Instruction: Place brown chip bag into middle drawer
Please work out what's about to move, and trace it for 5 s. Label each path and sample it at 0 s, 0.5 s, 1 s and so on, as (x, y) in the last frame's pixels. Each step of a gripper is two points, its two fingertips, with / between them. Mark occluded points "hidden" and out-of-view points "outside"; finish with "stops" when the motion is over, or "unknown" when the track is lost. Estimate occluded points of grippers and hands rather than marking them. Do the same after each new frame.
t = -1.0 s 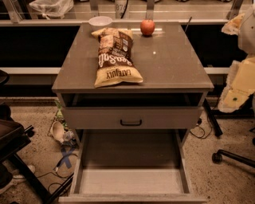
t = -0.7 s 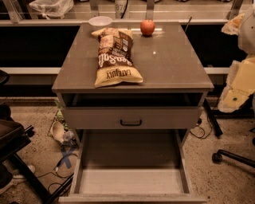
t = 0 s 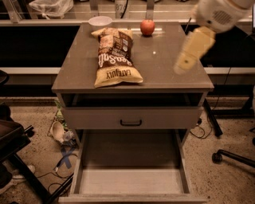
brown chip bag: (116, 59) (116, 59) (116, 59) (116, 59) (116, 59) (116, 59) (114, 59) (112, 61) (111, 61) (115, 56) (129, 42)
robot gripper: (177, 72)/(182, 66) (147, 50)/(154, 45) (135, 43)/(142, 39) (120, 45)/(129, 41) (106, 48)/(116, 44) (98, 55)/(112, 49) (96, 63)/(112, 56) (95, 65)/(107, 59) (96, 64)/(102, 61) (103, 58)/(108, 55) (122, 41)/(127, 39)

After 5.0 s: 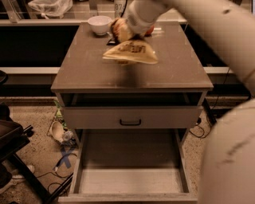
brown chip bag: (129, 42) (145, 58) (161, 74) (180, 102) (189, 129) (181, 145) (153, 162) (129, 173) (115, 173) (108, 168) (108, 168)
robot gripper: (122, 41)/(127, 39) (137, 56)/(141, 54) (152, 71)/(156, 69) (169, 97)/(172, 94) (177, 125)/(179, 121) (169, 142)/(172, 138) (142, 159)/(145, 156) (120, 171)/(123, 168) (107, 172)/(110, 169) (100, 167)/(104, 163) (100, 167)/(104, 164)

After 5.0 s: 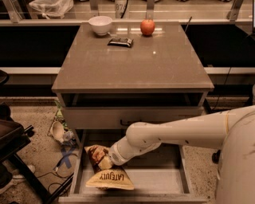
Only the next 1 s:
brown chip bag: (108, 168) (108, 171) (109, 178)
robot gripper: (100, 167)/(104, 164) (98, 169)/(104, 163) (93, 174)/(107, 160)

